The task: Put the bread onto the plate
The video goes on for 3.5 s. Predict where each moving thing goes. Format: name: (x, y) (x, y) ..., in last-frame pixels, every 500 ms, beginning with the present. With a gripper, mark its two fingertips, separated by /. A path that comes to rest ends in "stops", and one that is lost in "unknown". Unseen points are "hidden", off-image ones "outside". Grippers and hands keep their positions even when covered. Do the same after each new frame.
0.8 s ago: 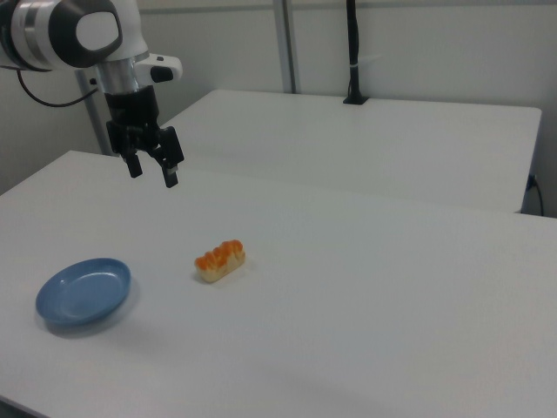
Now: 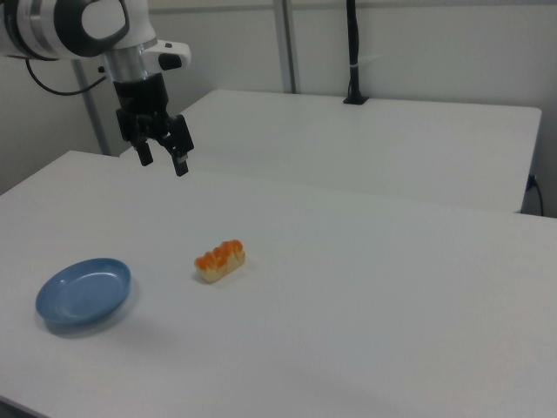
orange-topped bread: (220, 261) (220, 261) (220, 261) (220, 261) (184, 261) (138, 260) (96, 262) (82, 288)
gripper: (182, 174)/(150, 165) (192, 179)/(160, 171) (229, 194)/(199, 186) (237, 248)/(211, 237) (238, 267)/(220, 260) (194, 248)/(184, 245) (109, 264)/(97, 262) (88, 292)/(68, 287)

